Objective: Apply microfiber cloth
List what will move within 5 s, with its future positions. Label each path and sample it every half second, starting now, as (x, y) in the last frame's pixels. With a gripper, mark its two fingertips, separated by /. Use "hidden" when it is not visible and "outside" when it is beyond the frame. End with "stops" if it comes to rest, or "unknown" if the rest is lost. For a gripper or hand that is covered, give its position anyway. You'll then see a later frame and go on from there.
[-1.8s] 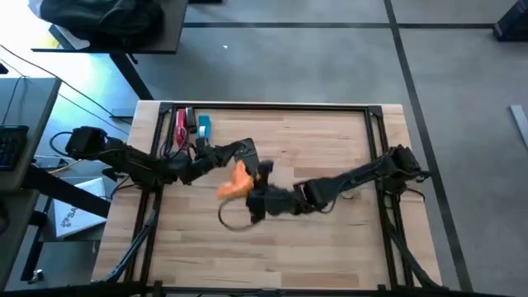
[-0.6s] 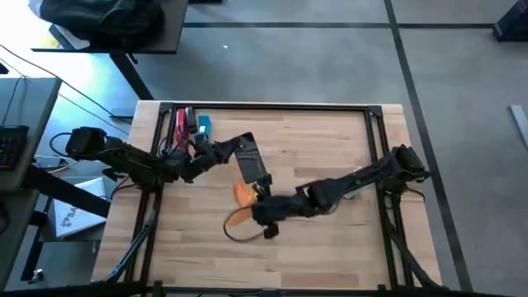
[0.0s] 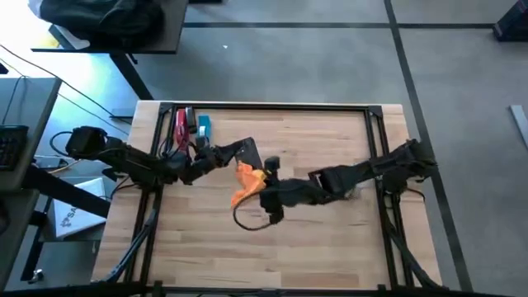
black smartphone: (251, 163) (250, 164) (250, 166) (249, 167) (249, 171) (249, 175) (249, 177) (250, 176) (250, 176) (247, 175) (245, 176)
orange microfiber cloth: (249, 183) (261, 193) (273, 203) (285, 213) (269, 192) (252, 171) (243, 159) (246, 160) (249, 162) (253, 186) (255, 196)
left gripper: (247, 143)/(247, 148) (247, 145)/(247, 150) (248, 147)/(248, 152) (248, 148)/(248, 153) (247, 153)/(247, 158) stops
right gripper: (252, 181)/(251, 186) (266, 191)/(264, 196) (279, 201)/(277, 205) (292, 211)/(290, 215) (274, 192)/(272, 196) (256, 172)/(255, 177) (247, 162)/(246, 166) (248, 165)/(247, 169) (250, 167)/(248, 172) (255, 185)/(253, 189) (258, 192)/(256, 196)

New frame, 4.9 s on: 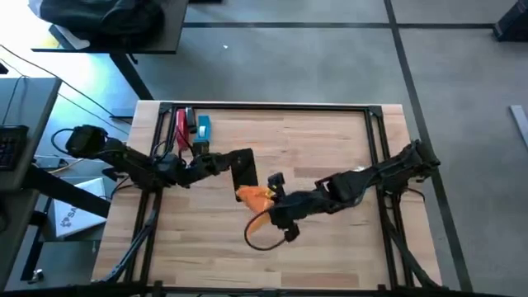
black smartphone: (244, 175) (246, 179) (244, 173) (242, 161) (244, 164) (243, 179) (239, 182) (240, 186) (240, 191) (239, 197) (238, 200)
orange microfiber cloth: (257, 205) (248, 160) (252, 167) (263, 200) (267, 212) (266, 209) (261, 206) stops
left gripper: (245, 154)/(245, 159) (244, 160)/(244, 165) (242, 153)/(242, 158) (239, 144)/(240, 149) (242, 156)/(243, 161) (245, 183)/(245, 188) (244, 196)/(244, 200) (245, 202)/(245, 206) (245, 208)/(245, 212) (244, 215)/(244, 219) (244, 218)/(244, 223)
right gripper: (259, 200)/(257, 204) (251, 163)/(250, 167) (255, 171)/(254, 175) (263, 200)/(263, 205) (268, 206)/(268, 210) (266, 195)/(266, 203) (261, 189)/(262, 203) (256, 187)/(260, 202) (253, 185)/(259, 201) (251, 184)/(258, 200) (245, 186)/(250, 199)

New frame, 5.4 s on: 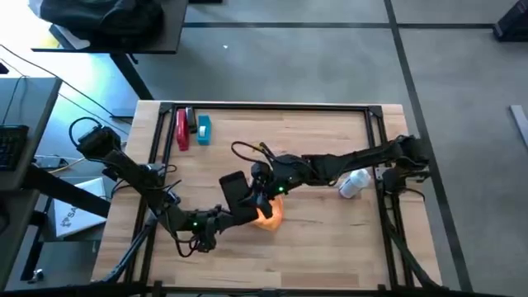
black smartphone: (238, 196) (238, 197) (239, 193) (239, 189) (241, 187) (242, 186) (242, 185) (241, 184) (237, 182) (227, 179) (222, 182)
left gripper: (245, 214)/(245, 219) (237, 218)/(240, 229) (236, 200)/(236, 215) (235, 183)/(231, 201) (241, 175)/(236, 195) (246, 172)/(241, 192) (244, 175)/(241, 189) (242, 177)/(240, 186) (237, 176)/(237, 181) (229, 170)/(228, 175) (223, 172)/(223, 177)
right gripper: (240, 196)/(243, 202) (242, 198)/(244, 203) (241, 193)/(242, 198) (240, 188)/(240, 193) (241, 186)/(241, 191) (243, 185)/(243, 191) (243, 183)/(243, 191) (243, 181)/(243, 191) (245, 180)/(246, 194) (251, 184)/(252, 203) (253, 203)/(254, 216)

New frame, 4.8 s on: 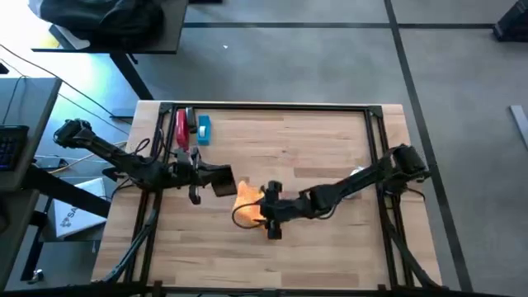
black smartphone: (223, 181) (221, 185) (226, 177) (230, 169) (232, 172) (231, 172) (231, 169) (231, 167) (230, 165) stops
orange microfiber cloth: (257, 205) (257, 205) (254, 202) (251, 200) (229, 182) (231, 198) (223, 180) (221, 179) (225, 186) (229, 193) (225, 180)
left gripper: (224, 171)/(224, 176) (222, 175)/(221, 180) (226, 165)/(225, 170) (229, 155)/(229, 160) (231, 158)/(231, 163) (229, 157)/(229, 162) (229, 153)/(229, 158) (227, 151)/(228, 156) (224, 149)/(225, 154) (220, 148)/(221, 153) (219, 148)/(220, 153)
right gripper: (251, 200)/(252, 217) (256, 208)/(257, 214) (251, 202)/(251, 207) (247, 196)/(245, 200) (229, 177)/(228, 181) (230, 190)/(229, 194) (225, 172)/(223, 176) (223, 169)/(221, 173) (224, 175)/(222, 179) (227, 181)/(225, 185) (227, 166)/(224, 170)

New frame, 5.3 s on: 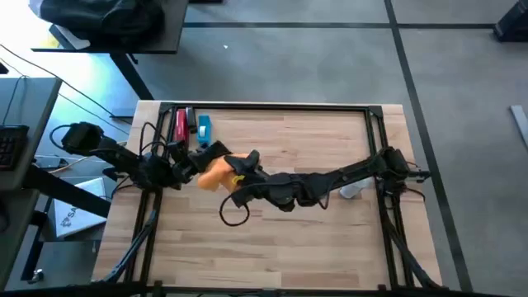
black smartphone: (227, 163) (223, 171) (229, 173) (230, 173) (227, 170) (232, 177) (230, 174) (231, 178) (232, 184) (232, 186) (231, 191)
orange microfiber cloth: (223, 172) (224, 185) (225, 188) (228, 197) (234, 210) (229, 192) (238, 204) (233, 201) (228, 198) (234, 216) (234, 214)
left gripper: (218, 148)/(219, 153) (214, 156)/(216, 161) (221, 158)/(223, 163) (223, 157)/(224, 162) (217, 153)/(218, 158) (226, 161)/(227, 166) (223, 155)/(225, 160) (226, 160)/(227, 165) (230, 167)/(231, 172) (229, 168)/(230, 173) (229, 174)/(230, 179)
right gripper: (226, 158)/(224, 162) (234, 167)/(233, 171) (225, 169)/(225, 173) (226, 180)/(225, 184) (236, 194)/(235, 198) (233, 174)/(231, 178) (240, 188)/(239, 192) (233, 186)/(232, 191) (225, 185)/(223, 189) (229, 206)/(228, 210) (235, 203)/(233, 208)

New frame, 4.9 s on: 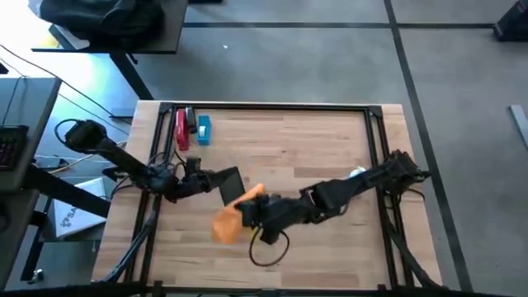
black smartphone: (232, 190) (229, 195) (224, 192) (224, 175) (236, 163) (245, 158) (243, 156) (245, 159) (246, 162) (246, 168) (245, 174)
orange microfiber cloth: (235, 214) (228, 212) (229, 214) (244, 207) (259, 179) (250, 168) (249, 164) (251, 178) (252, 191) (252, 185) (251, 173)
left gripper: (229, 172)/(230, 177) (227, 178)/(228, 183) (220, 173)/(221, 178) (215, 156)/(217, 161) (225, 146)/(228, 150) (235, 144)/(237, 148) (233, 141)/(235, 145) (235, 145)/(237, 149) (236, 149)/(239, 153) (236, 155)/(238, 159) (236, 162)/(237, 166)
right gripper: (236, 204)/(234, 208) (230, 202)/(228, 206) (230, 206)/(229, 210) (243, 200)/(240, 204) (251, 172)/(246, 174) (236, 159)/(232, 162) (237, 158)/(233, 161) (249, 168)/(245, 171) (260, 178)/(257, 181) (257, 172)/(254, 175) (251, 163)/(247, 166)

